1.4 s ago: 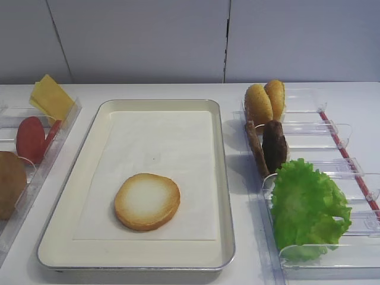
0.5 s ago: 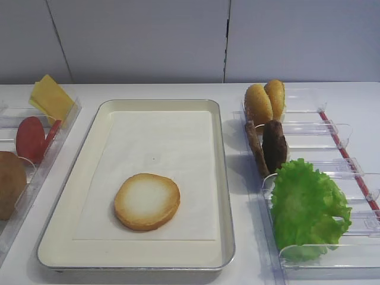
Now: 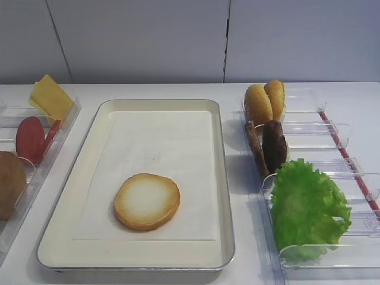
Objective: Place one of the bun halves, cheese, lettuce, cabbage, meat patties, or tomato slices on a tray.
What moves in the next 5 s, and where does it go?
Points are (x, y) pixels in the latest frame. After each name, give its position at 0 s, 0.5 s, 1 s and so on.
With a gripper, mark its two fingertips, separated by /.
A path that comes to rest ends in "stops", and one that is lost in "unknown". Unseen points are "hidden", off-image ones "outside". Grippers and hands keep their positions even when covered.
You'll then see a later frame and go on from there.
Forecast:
green lettuce leaf: (300, 207) (300, 207) (300, 207) (300, 207) (297, 207) (271, 202) (204, 192) (138, 182) (120, 185) (132, 194) (138, 195)
robot's right gripper: outside (359, 225)/outside (313, 187)/(348, 200) (287, 178)/(321, 187) (289, 182)/(312, 188) (296, 175)/(299, 176) (204, 145)/(206, 145) (116, 150)/(118, 151) (118, 165)/(120, 165) (144, 174)/(145, 174) (154, 175)/(155, 175)

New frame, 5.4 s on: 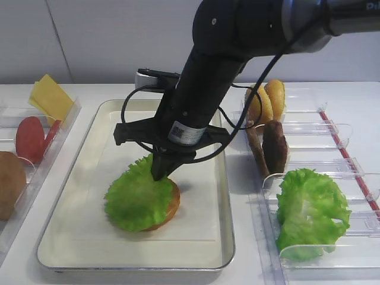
robot's right gripper: (154, 175)/(156, 175) (158, 180)/(159, 180) (157, 176)/(187, 169) (156, 133)/(187, 126) (206, 64)/(239, 60) (320, 63)/(362, 55) outside outside stops

